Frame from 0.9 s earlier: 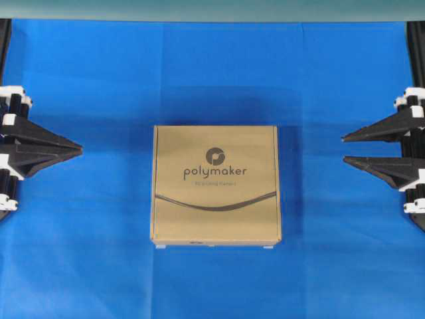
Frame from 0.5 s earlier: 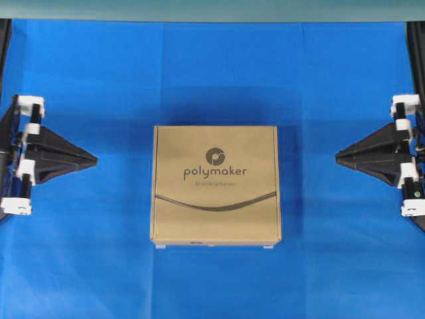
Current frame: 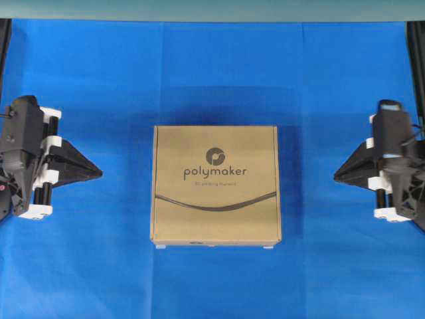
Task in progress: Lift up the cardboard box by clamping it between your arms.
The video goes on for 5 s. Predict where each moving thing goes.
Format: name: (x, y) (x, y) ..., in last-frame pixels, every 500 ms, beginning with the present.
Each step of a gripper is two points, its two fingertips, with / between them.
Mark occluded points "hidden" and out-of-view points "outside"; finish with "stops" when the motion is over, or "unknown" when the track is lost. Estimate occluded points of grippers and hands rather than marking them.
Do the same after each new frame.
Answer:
brown cardboard box: (216, 185) (216, 185) (216, 185) (216, 185) (215, 185) (214, 185) (214, 184) (215, 170) (220, 143) (224, 126) (223, 130)
left gripper: (102, 172)/(102, 175) (107, 170)/(107, 187) (113, 163)/(115, 198) (133, 160)/(136, 198) (148, 159)/(149, 198) (153, 159)/(152, 199) (153, 157)/(153, 197) (147, 136)/(145, 182) (139, 100)/(136, 155) (135, 78)/(131, 138) (138, 85)/(134, 141)
right gripper: (334, 175)/(334, 179) (337, 160)/(333, 191) (326, 159)/(326, 196) (297, 161)/(297, 199) (280, 162)/(280, 199) (274, 162)/(275, 199) (274, 159)/(276, 198) (284, 140)/(286, 184) (303, 107)/(306, 160) (316, 85)/(318, 144) (311, 93)/(313, 149)

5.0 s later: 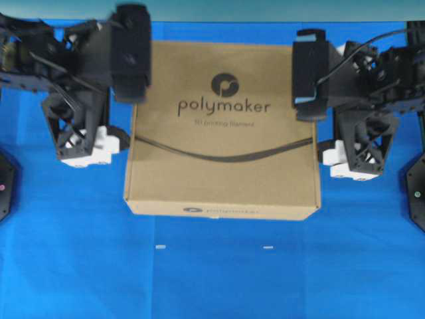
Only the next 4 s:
brown cardboard box: (223, 130) (222, 157) (219, 173) (216, 180) (214, 184) stops
left gripper: (138, 85)/(134, 141) (151, 119)/(149, 167) (159, 141)/(157, 184) (159, 151)/(157, 192) (158, 158)/(157, 198) (156, 159)/(155, 198) (147, 157)/(146, 196) (132, 153)/(132, 191) (124, 150)/(124, 187)
right gripper: (311, 93)/(313, 149) (294, 125)/(295, 172) (280, 145)/(282, 187) (275, 154)/(277, 194) (272, 160)/(274, 198) (274, 159)/(275, 197) (285, 157)/(284, 195) (302, 155)/(299, 190) (311, 152)/(308, 185)

